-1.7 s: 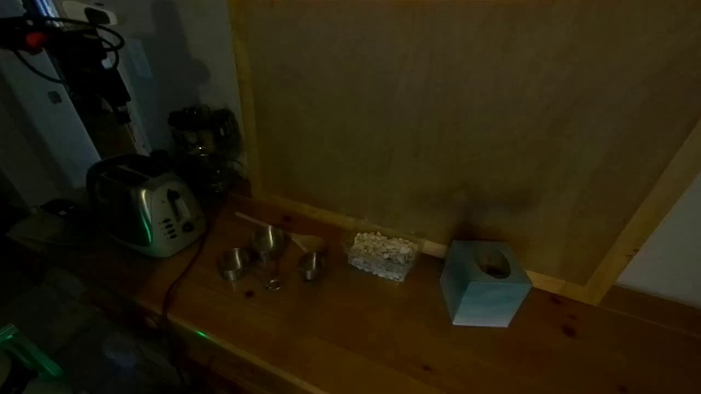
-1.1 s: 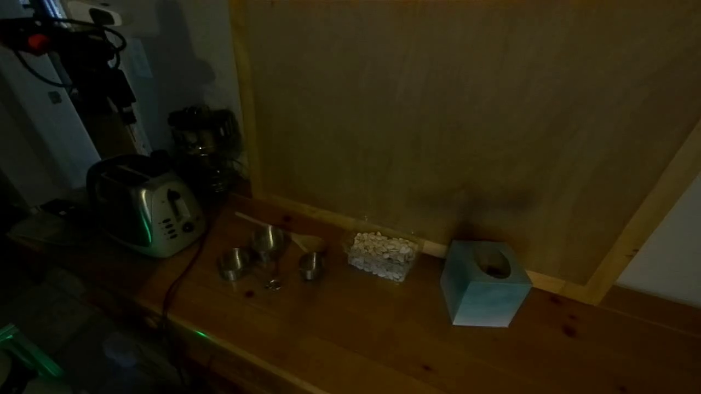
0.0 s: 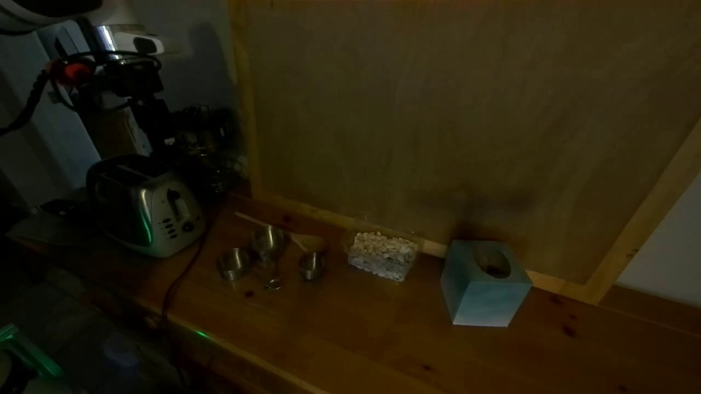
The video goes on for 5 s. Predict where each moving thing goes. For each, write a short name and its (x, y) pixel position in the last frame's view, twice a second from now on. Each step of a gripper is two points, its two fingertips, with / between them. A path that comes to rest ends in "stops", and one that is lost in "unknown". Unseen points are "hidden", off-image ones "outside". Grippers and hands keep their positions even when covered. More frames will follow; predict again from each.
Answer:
small steel measuring cup: (311, 266) (311, 266) (311, 266) (311, 266) (311, 266) (311, 266) (311, 266) (311, 266) (319, 261) (324, 258) (326, 259)
gripper: (175, 156)/(162, 149) (196, 188)/(186, 176) (220, 209)/(202, 196) (226, 234)/(207, 218) (227, 237)/(209, 221) (233, 250)/(217, 232) (236, 252)/(228, 240) (239, 257)/(231, 244) (237, 254)/(236, 252) (238, 256)/(238, 255) (238, 260)/(238, 260)

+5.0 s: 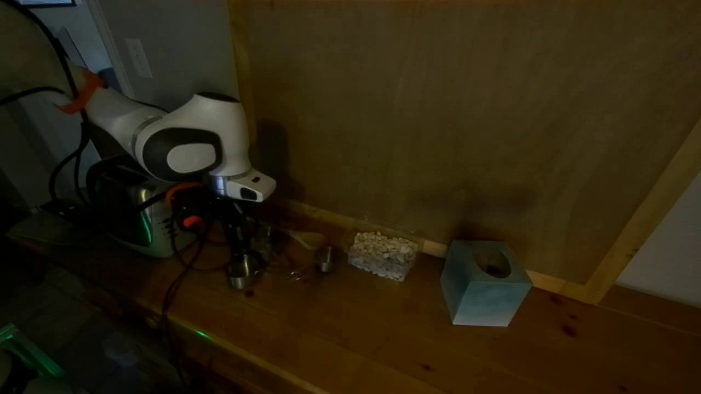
medium steel measuring cup: (246, 273) (250, 268) (252, 263) (254, 258) (257, 254) (263, 253) (269, 251) stops
large steel measuring cup: (259, 241) (260, 242) (262, 242) (265, 242) (267, 242) (269, 241) stops
small steel measuring cup: (326, 259) (329, 257) (330, 256) (330, 254) (331, 253) (332, 251) (333, 248) (335, 246) stops
gripper: (238, 260)/(238, 260) (241, 256)/(241, 256) (242, 255)/(242, 255) (246, 249)/(245, 248) (248, 240)/(247, 239) (254, 231)/(254, 231) (260, 224)/(260, 224) (267, 225)/(266, 224) (269, 228)/(269, 227) (269, 232)/(268, 225) (271, 233)/(265, 212)

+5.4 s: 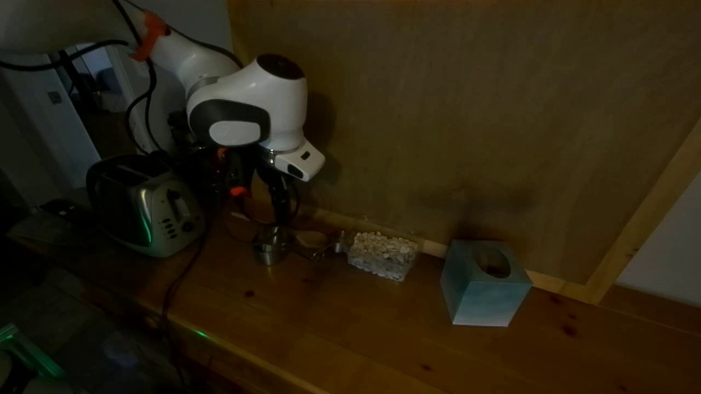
gripper: (279, 223)/(273, 196) (283, 223)/(279, 194) (301, 217)/(306, 188) (315, 222)/(327, 195) (324, 239)/(335, 216) (326, 237)/(331, 228) (322, 240)/(332, 223) (322, 237)/(327, 231) (317, 241)/(329, 224) (322, 244)/(334, 220) (329, 244)/(331, 221)

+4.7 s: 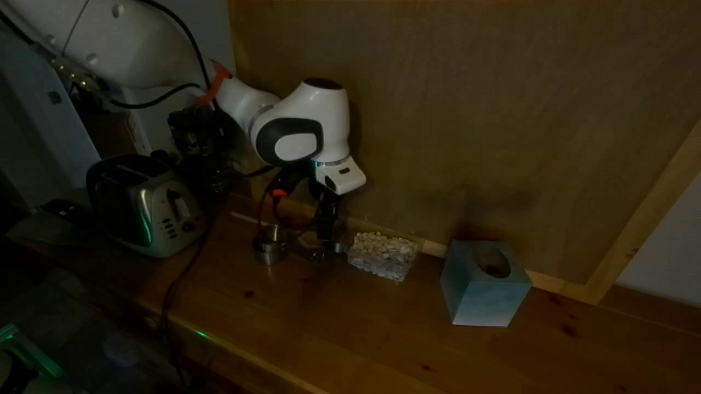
gripper: (327, 244)/(333, 220) (329, 244)/(331, 221) (332, 247)/(322, 227) (335, 239)/(315, 224) (334, 238)/(311, 224) (333, 239)/(311, 226) (336, 235)/(313, 224) (332, 240)/(319, 235) (330, 239)/(325, 236) (332, 235)/(331, 235) (331, 234)/(331, 234)

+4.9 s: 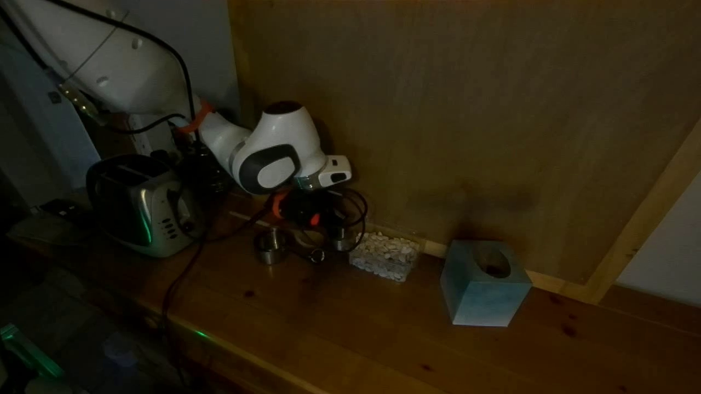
small steel measuring cup: (343, 240) (331, 237) (321, 234) (312, 233) (305, 233) (304, 234) (299, 229) (295, 227) hidden hidden hidden
gripper: (333, 235)/(332, 234) (323, 232)/(322, 232) (312, 229)/(311, 228) (302, 228)/(301, 228) (290, 234)/(289, 234) (288, 235)/(287, 235) (288, 233)/(286, 233) (289, 226)/(288, 226) (281, 227)/(280, 227) (278, 228)/(276, 228) (275, 228)/(273, 228)

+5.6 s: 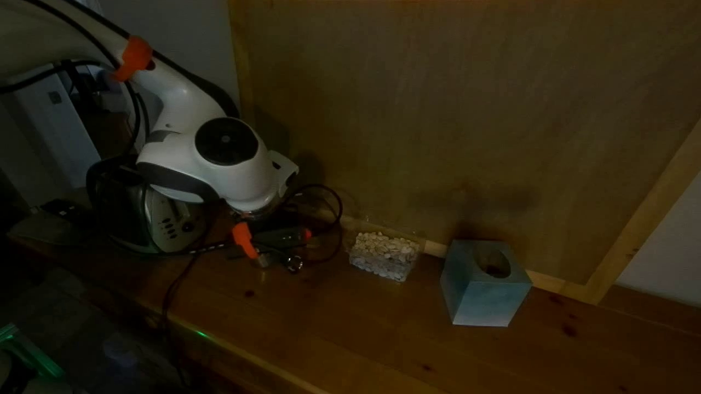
medium steel measuring cup: (265, 252) (263, 253) (260, 254) (257, 255) (255, 255) (255, 256) (254, 258) stops
gripper: (273, 230)/(271, 230) (270, 232)/(268, 232) (266, 237)/(265, 237) (261, 235)/(259, 235) (256, 235)/(254, 236) (255, 235)/(253, 236) (251, 241)/(250, 242) (249, 241)/(247, 242) (241, 241)/(239, 242) (236, 248)/(235, 248) (236, 248)/(234, 249)

